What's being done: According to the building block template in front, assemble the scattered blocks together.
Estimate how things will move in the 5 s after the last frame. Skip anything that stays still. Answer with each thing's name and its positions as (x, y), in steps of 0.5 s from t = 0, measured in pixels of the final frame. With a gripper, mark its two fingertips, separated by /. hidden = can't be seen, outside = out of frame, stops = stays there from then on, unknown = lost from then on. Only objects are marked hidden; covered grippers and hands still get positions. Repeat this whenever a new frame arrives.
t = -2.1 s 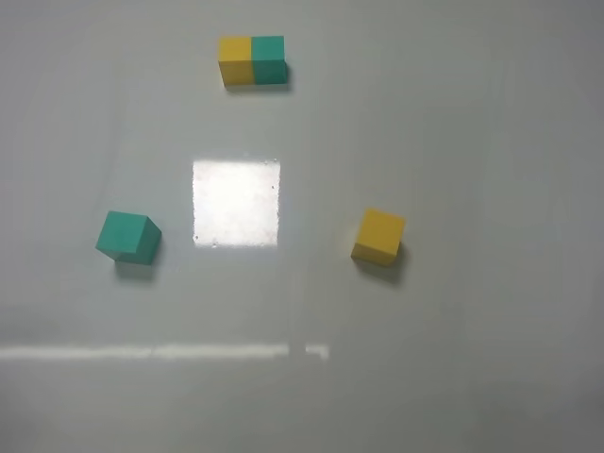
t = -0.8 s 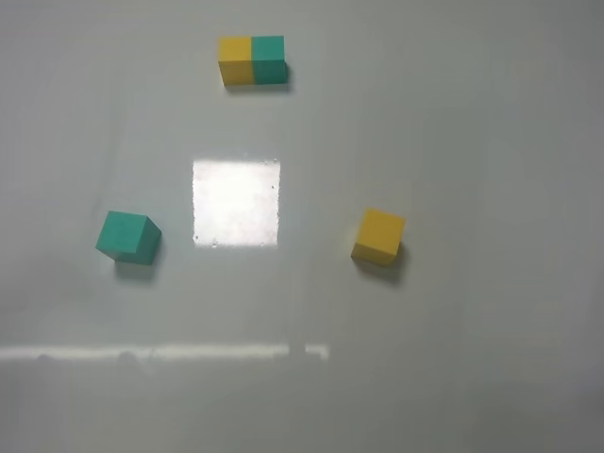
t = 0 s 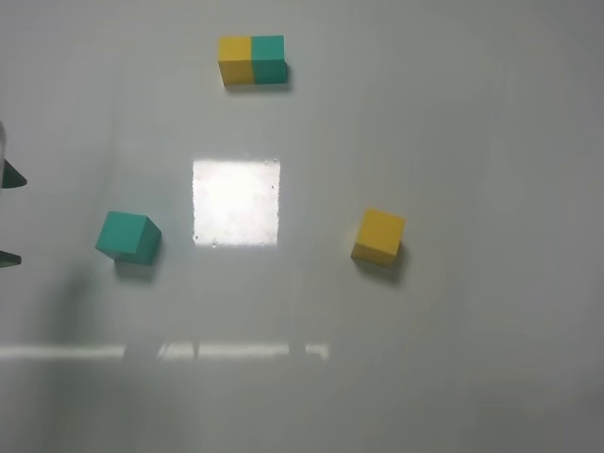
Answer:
teal cube: (129, 238) (129, 238) (129, 238) (129, 238) (129, 238) (148, 228) (251, 192) (380, 207) (461, 233) (454, 243) (430, 247)
black robot gripper: (26, 182)/(21, 260) (66, 188)/(55, 264) (105, 193)/(90, 268) (129, 200)/(112, 268) (134, 209)/(119, 264) (155, 206)/(141, 252) (252, 167)/(238, 215) (380, 182)/(364, 233) (460, 208)/(444, 260) (455, 219)/(439, 269) (433, 223)/(417, 271)

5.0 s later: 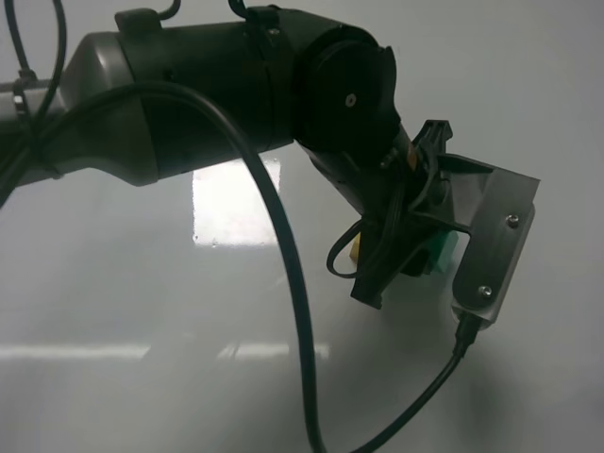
teal cube: (431, 246) (418, 253) (408, 257) (399, 259) (394, 260) (392, 266) (392, 265) (393, 264) (394, 263) (394, 261) (377, 223)
yellow cube: (378, 237) (370, 237) (365, 238) (359, 238) (356, 238) hidden hidden hidden hidden hidden hidden
black robot gripper: (434, 223)/(418, 270) (423, 231)/(406, 277) (419, 236)/(401, 282) (413, 238)/(393, 284) (408, 237)/(385, 285) (404, 221)/(375, 293) (399, 218)/(370, 291) (393, 215)/(364, 288) (388, 213)/(360, 285) (386, 224)/(364, 276) (368, 192)/(350, 238)

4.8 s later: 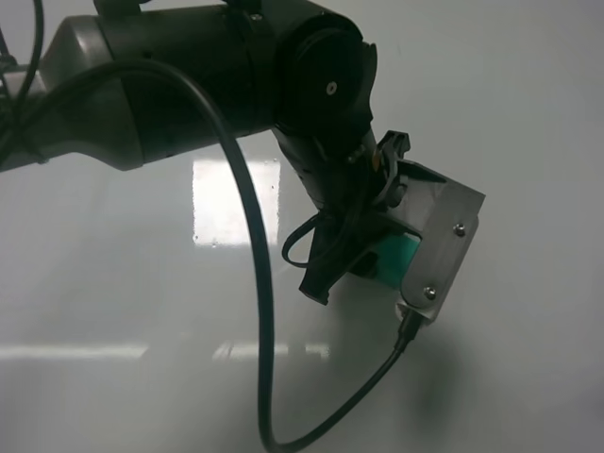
teal cube: (394, 260) (359, 182) (252, 118) (234, 139) (239, 142) (244, 147) (247, 152) stops
yellow cube: hidden (318, 164) (213, 117) (198, 137) (202, 143) (206, 149) (210, 153) stops
black robot gripper: (385, 227)/(365, 273) (350, 153)/(334, 201) (234, 99)/(233, 143) (219, 118)/(216, 161) (220, 122)/(222, 165) (226, 124)/(229, 171) (231, 125)/(234, 176) outside outside outside outside

